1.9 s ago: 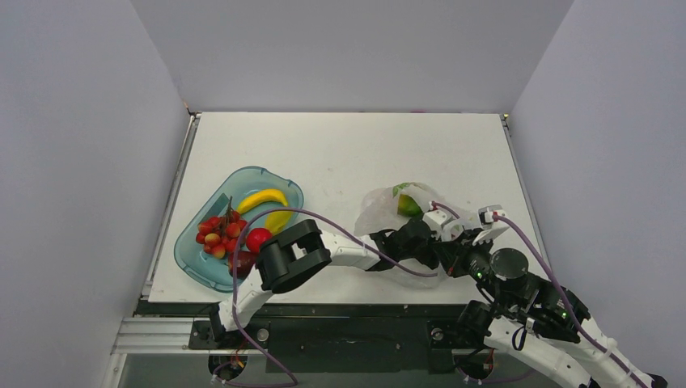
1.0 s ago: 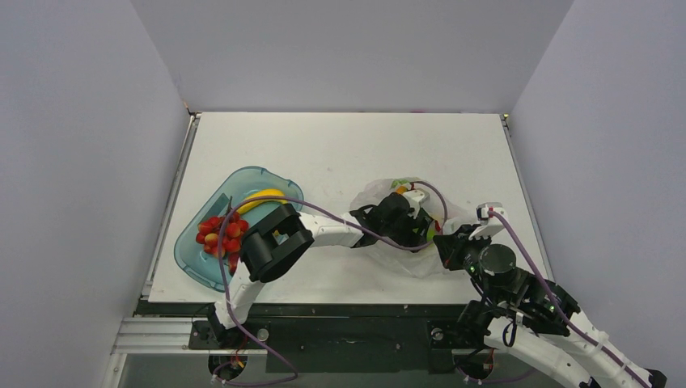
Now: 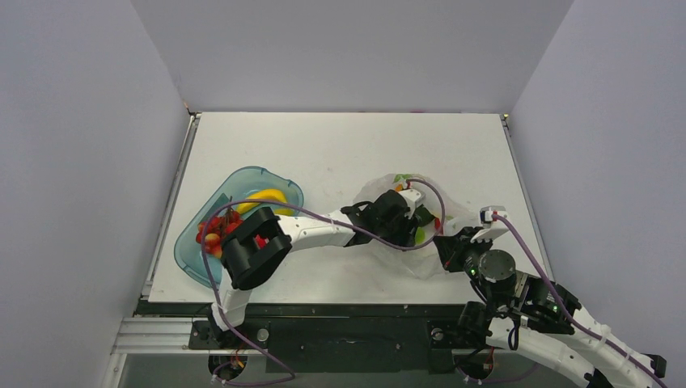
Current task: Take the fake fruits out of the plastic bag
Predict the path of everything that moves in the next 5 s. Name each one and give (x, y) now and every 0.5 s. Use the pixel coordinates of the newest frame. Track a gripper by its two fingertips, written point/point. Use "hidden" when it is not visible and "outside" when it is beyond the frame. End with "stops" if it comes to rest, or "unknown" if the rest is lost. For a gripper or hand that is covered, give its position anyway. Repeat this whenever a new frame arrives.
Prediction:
light green fake fruit: (417, 234) (406, 220) (392, 203) hidden (262, 215) stops
robot's left gripper: (403, 236)/(412, 243) (405, 228)/(413, 232) (361, 190)/(371, 196) (258, 200)/(271, 199) (255, 212)/(266, 208) (254, 208)/(277, 201) (348, 205)/(363, 215) (427, 228)/(441, 244) (420, 222)/(431, 232) (414, 210)/(428, 221) (415, 218)/(425, 225)
robot's right gripper: (433, 237)/(433, 237) (440, 236)/(440, 236) (443, 234)/(443, 234) (444, 234)/(444, 234) (445, 234)/(445, 234) (446, 235)/(446, 235) (453, 249)/(453, 249) (458, 254)/(458, 254) stops

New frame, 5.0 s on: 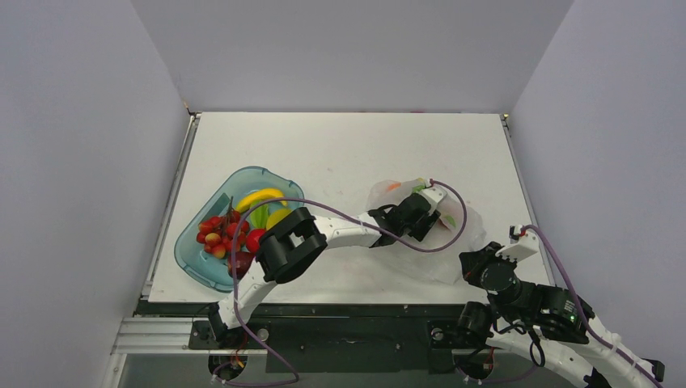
translucent plastic bag: (426, 230) (427, 230) (429, 229) (431, 228) (428, 228) (426, 228) (423, 228) (423, 228) (423, 228) (421, 225) (415, 217)
robot's left gripper: (415, 217)/(425, 225) (414, 219)/(423, 227) (407, 234)/(417, 243) (413, 220)/(422, 231) (331, 189)/(345, 194) (235, 206)/(248, 199) (243, 211)/(255, 205) (246, 207)/(263, 197) (284, 193)/(300, 189) (377, 219)/(391, 228) (399, 216)/(414, 226)
robot's right gripper: (459, 253)/(459, 253) (459, 253)/(459, 253) (458, 253)/(458, 253) (458, 253)/(458, 253) (458, 253)/(458, 253) (457, 254)/(457, 254) (457, 254)/(457, 254) (457, 253)/(457, 253) (457, 253)/(457, 253) (452, 252)/(452, 252) (414, 240)/(414, 240)

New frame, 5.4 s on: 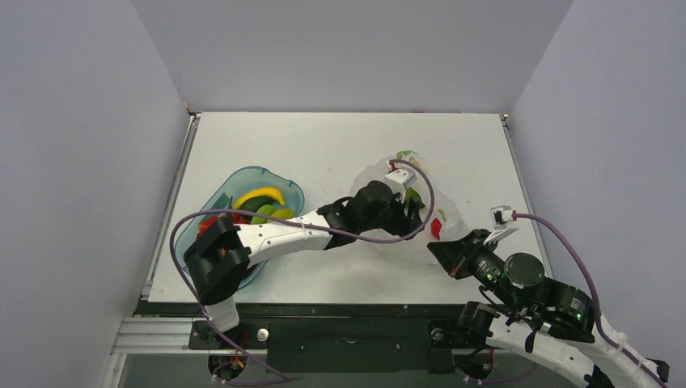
translucent plastic bag: (409, 209) (410, 214) (413, 219) (407, 221) (399, 223) (393, 226) (398, 232) (402, 239) (408, 242) (410, 241) (397, 236)
orange and green fake mango: (412, 196) hidden (408, 194) (406, 199) (404, 205) (399, 212) stops
robot's left gripper: (408, 218)/(422, 226) (421, 222)/(435, 229) (432, 223)/(448, 232) (435, 222)/(452, 229) (424, 228)/(441, 234) (430, 243)/(445, 256) (423, 249)/(440, 262) (431, 245)/(439, 250) (426, 247)/(426, 247) (427, 240)/(436, 246) (400, 232)/(421, 243)
robot's right gripper: (426, 243)/(426, 243) (430, 246)/(430, 246) (433, 249)/(433, 249) (436, 249)/(436, 249) (414, 251)/(414, 251) (401, 250)/(401, 250) (409, 253)/(409, 253) (414, 253)/(414, 253) (425, 252)/(425, 252) (425, 251)/(425, 251) (384, 235)/(384, 235)

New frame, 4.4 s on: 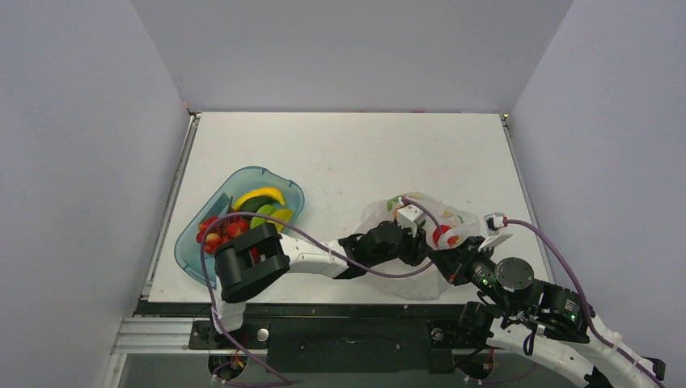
translucent plastic bag: (413, 243) (403, 235) (382, 238) (386, 239) (390, 239) (394, 237) (406, 232) (411, 229) (417, 231) stops
red fake apple: (445, 237) (441, 233) hidden hidden (422, 244) (414, 250) (420, 221) (407, 227) (365, 214) (283, 215) hidden
orange and green fake mango: (404, 217) (410, 217) (379, 217) (383, 220) (386, 219) (391, 218) hidden hidden (403, 211) stops
robot's left gripper: (425, 243)/(431, 248) (414, 233)/(431, 241) (404, 241)/(426, 255) (404, 243)/(428, 258) (419, 230)/(444, 241) (419, 233)/(436, 240) (420, 226)/(436, 233) (413, 219)/(423, 220) (398, 206)/(401, 214) (270, 190)/(291, 188) (243, 216)/(262, 211)
robot's right gripper: (426, 252)/(426, 252) (401, 240)/(401, 240) (384, 242)/(384, 242) (395, 244)/(395, 244) (392, 246)/(392, 246) (397, 246)/(397, 246) (409, 244)/(409, 244) (421, 246)/(421, 246) (441, 239)/(441, 239) (448, 240)/(448, 240) (448, 240)/(448, 240)

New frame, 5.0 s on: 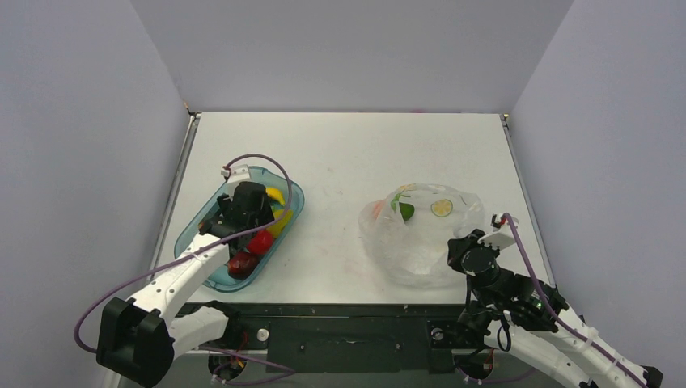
translucent plastic bag: (419, 234) (418, 235) (417, 229) (416, 222) (407, 236) (395, 230) (387, 226) (391, 218) (391, 210) (381, 211) (383, 213)
orange and green fake mango: (403, 211) (402, 211) (401, 211) (399, 212) (397, 212) (394, 209) (390, 206) (386, 194) (387, 179) (374, 181) (370, 183)
robot's left gripper: (243, 216)/(262, 210) (235, 216)/(264, 206) (274, 187)/(299, 183) (382, 216)/(398, 232) (396, 235)/(407, 240) (378, 229)/(400, 227) (375, 222)/(396, 212) (377, 206)/(397, 194) (385, 186)/(387, 184) (397, 205)/(398, 205) (385, 223)/(395, 223)
robot's right gripper: (448, 240)/(448, 240) (445, 242)/(445, 242) (452, 218)/(452, 218) (444, 214)/(444, 214) (400, 259)/(400, 259) (395, 262)/(395, 262) (395, 264)/(395, 264) (395, 268)/(395, 268) (403, 264)/(403, 264) (418, 255)/(418, 255) (423, 256)/(436, 257)

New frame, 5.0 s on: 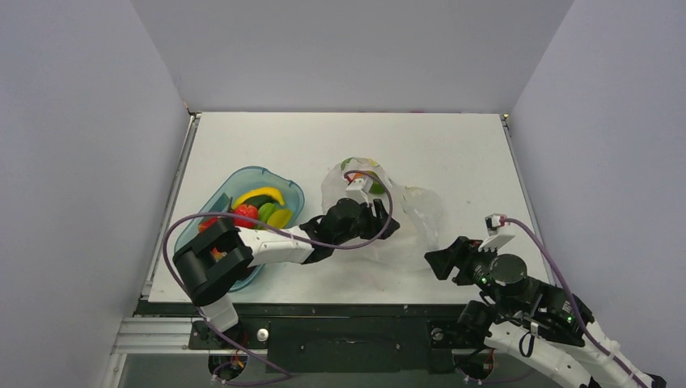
translucent plastic bag: (383, 213) (384, 218) (381, 220) (375, 233) (381, 244) (382, 238) (387, 238) (390, 241) (394, 235) (408, 228) (422, 220)
orange and green fake mango: (370, 183) (367, 183) (366, 180) (382, 204) (388, 264) (395, 262) (402, 260) (405, 258) (409, 253) (377, 226) (342, 198)
robot's left gripper: (385, 223)/(397, 224) (383, 222)/(396, 229) (337, 215)/(353, 227) (381, 242)/(395, 249) (379, 248)/(396, 251) (387, 248)/(407, 264) (396, 252)/(413, 271) (398, 262)/(410, 277) (397, 255)/(412, 269) (378, 235)/(391, 244) (292, 197)/(312, 199)
robot's right gripper: (425, 253)/(442, 254) (415, 216)/(449, 210) (383, 209)/(406, 199) (399, 203)/(399, 203) (399, 224)/(399, 224) (402, 226)/(402, 226) (408, 233)/(408, 233) (411, 235)/(411, 235) (415, 231)/(415, 231) (436, 221)/(436, 221) (481, 209)/(481, 209)

